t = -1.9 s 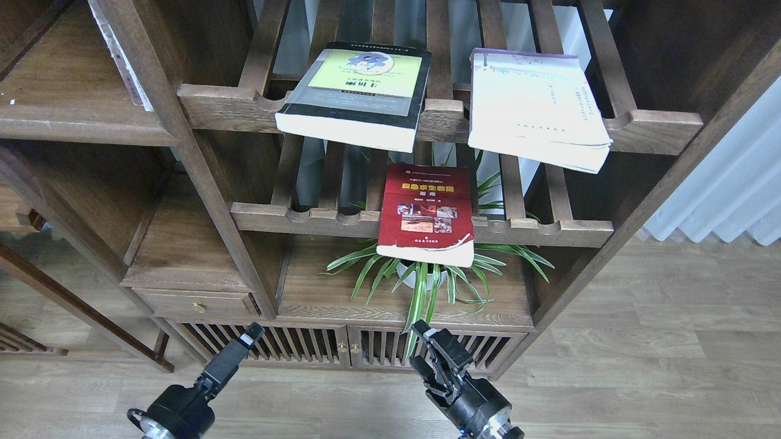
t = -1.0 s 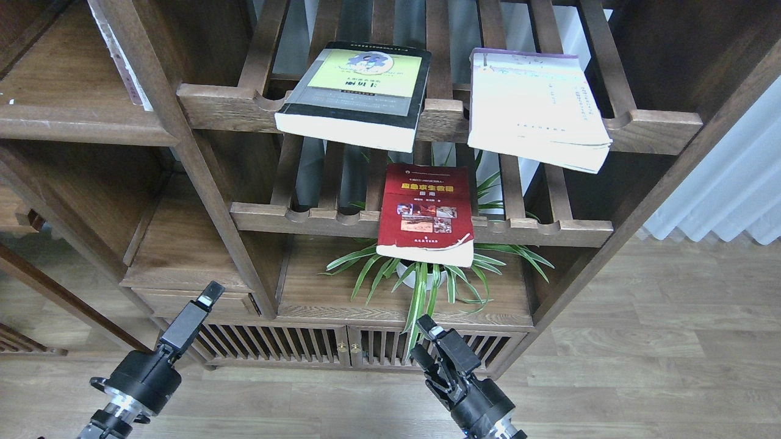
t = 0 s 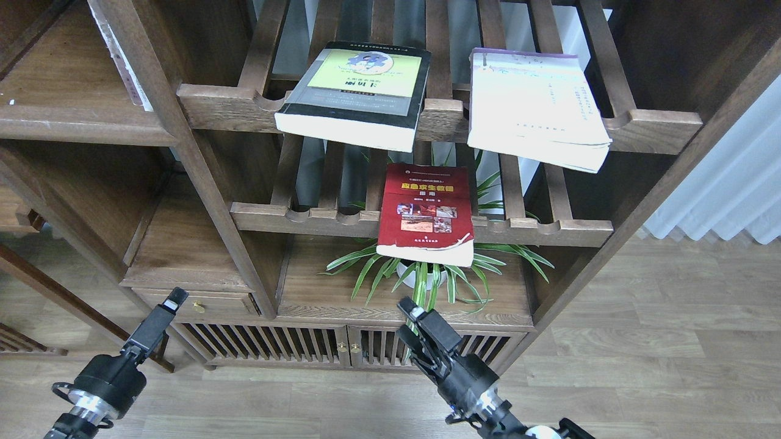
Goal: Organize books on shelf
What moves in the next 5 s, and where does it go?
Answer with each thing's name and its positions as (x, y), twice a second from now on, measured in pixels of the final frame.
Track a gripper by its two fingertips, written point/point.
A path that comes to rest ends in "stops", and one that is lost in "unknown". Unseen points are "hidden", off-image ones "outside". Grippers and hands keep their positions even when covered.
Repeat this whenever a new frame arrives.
red book: (426, 215) (426, 215) (426, 212) (427, 210) (422, 216) (391, 265) (353, 337) (340, 354) (333, 362) (338, 370) (339, 372)
robot's left gripper: (159, 285)/(206, 317) (137, 280)/(187, 310) (130, 276)/(181, 305) (124, 275)/(176, 304) (125, 276)/(177, 304) (148, 281)/(196, 312) (215, 314)/(260, 345) (272, 320)/(315, 353) (305, 332)/(336, 359) (331, 352)/(337, 357) (327, 357)/(330, 359)
robot's right gripper: (416, 293)/(375, 326) (404, 253)/(361, 287) (437, 225)/(393, 251) (429, 217)/(418, 222) (424, 245)/(421, 246) (391, 296)/(389, 297) (361, 359)/(359, 361) (351, 379)/(349, 381) (342, 392)/(339, 395) (344, 391)/(340, 395) (352, 390)/(348, 394)

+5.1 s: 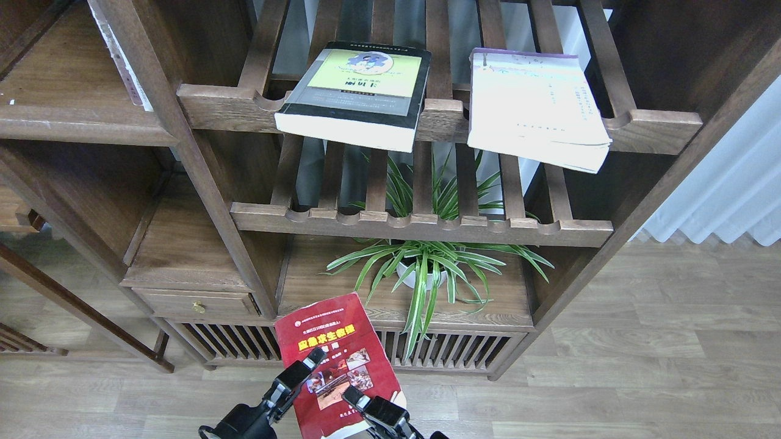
red book: (339, 372) (334, 368) (322, 363) (321, 363) (301, 361) (251, 346) (190, 312) (90, 197) (30, 141) (5, 30) (22, 10)
robot's left gripper: (326, 358)/(329, 361) (316, 353)/(319, 355) (298, 355)/(300, 357) (297, 355)/(300, 358) (282, 344)/(285, 347) (260, 347)/(263, 350) (153, 299)/(157, 302) (41, 187)/(46, 191) outside outside outside
robot's right gripper: (355, 387)/(351, 391) (379, 369)/(341, 413) (379, 368)/(341, 412) (367, 369)/(348, 390) (390, 377)/(355, 420) (390, 370)/(354, 414) (394, 374)/(359, 416) (400, 380)/(366, 422) stops

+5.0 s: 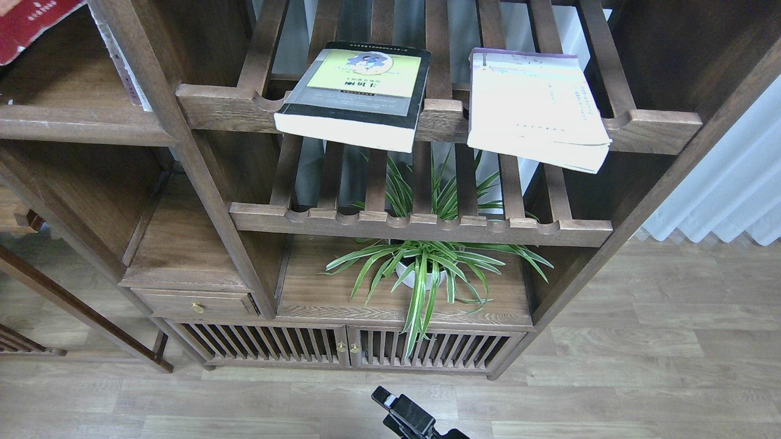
red book: (22, 10) (37, 10) (64, 21) (76, 29) (84, 46) stops
robot's left gripper: outside outside outside outside outside outside outside outside (6, 139)/(71, 191) (52, 224)/(104, 267) (53, 242)/(104, 284)
robot's right gripper: (401, 385)/(366, 427) (400, 385)/(366, 428) (400, 385)/(366, 427) (400, 385)/(366, 427) (401, 386)/(367, 428) (401, 387)/(367, 429) (404, 386)/(370, 427) (409, 380)/(373, 418) (422, 331)/(382, 362) (451, 262)/(402, 287) (512, 178)/(453, 202)

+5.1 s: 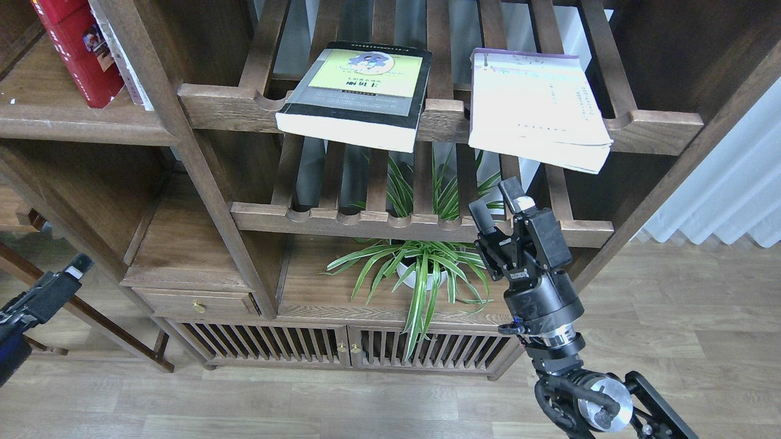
white and lilac book: (537, 109) (537, 109) (537, 109) (537, 109) (536, 107) (529, 130) (526, 163) (508, 208) (478, 268) (447, 328) (403, 345)
robot's left gripper: (53, 243)/(104, 284) (56, 243)/(106, 284) (54, 242)/(105, 283) (52, 241)/(104, 282) (48, 240)/(101, 281) (42, 242)/(96, 282) (45, 250)/(99, 288) (59, 258)/(111, 297) (64, 261)/(115, 300) (170, 308)/(212, 345) (261, 334)/(301, 370)
robot's right gripper: (513, 175)/(453, 200) (551, 143)/(487, 167) (575, 118)/(507, 144) (584, 114)/(522, 136) (578, 108)/(538, 121) (558, 123)/(554, 124) (545, 203)/(540, 204) (527, 258)/(523, 260) (519, 311)/(514, 313) (458, 356)/(453, 359) (386, 377)/(381, 381)

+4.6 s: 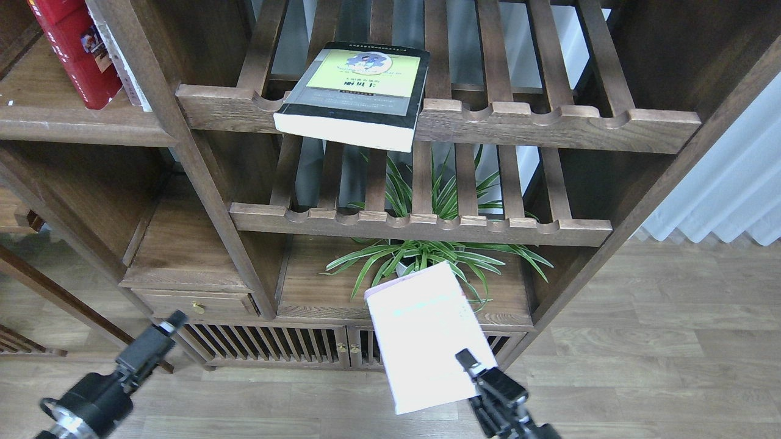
white and lilac book: (430, 338) (393, 348) (356, 358) (343, 362) (334, 366) (297, 360) (242, 349) (117, 267) (25, 182) (2, 151) hidden
robot's left gripper: (200, 321)/(241, 358) (280, 335)/(320, 372) (326, 335)/(344, 349) (333, 339)/(336, 342) (329, 354)/(332, 357) (306, 361)/(309, 364) (258, 348)/(261, 351) (105, 271)/(109, 274) outside outside outside
robot's right gripper: (437, 360)/(432, 364) (370, 382)/(365, 386) (361, 390)/(356, 395) (365, 385)/(359, 391) (368, 377)/(361, 384) (370, 375)/(363, 381) (397, 368)/(357, 412) (397, 370)/(358, 413) (403, 371)/(364, 414) (400, 376)/(361, 419) (401, 378)/(363, 421)

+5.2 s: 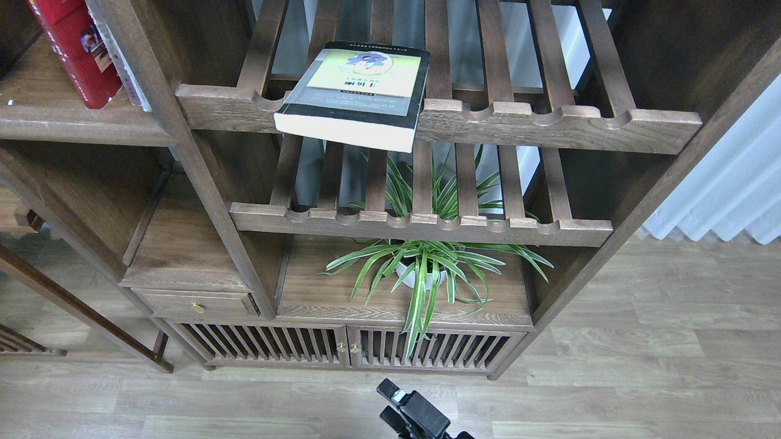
white and lilac book: hidden hidden hidden hidden (15, 2) (53, 37) (62, 44) stops
robot's left gripper: outside outside outside outside outside outside outside outside outside/(36, 199) outside/(42, 246) outside/(35, 245)
robot's right gripper: (402, 377)/(364, 420) (403, 376)/(365, 419) (403, 376)/(364, 418) (402, 375)/(364, 417) (402, 374)/(364, 417) (403, 373)/(364, 416) (405, 370)/(366, 411) (400, 362)/(360, 403) (394, 310)/(352, 348) (372, 199)/(321, 247) (356, 154)/(301, 211)

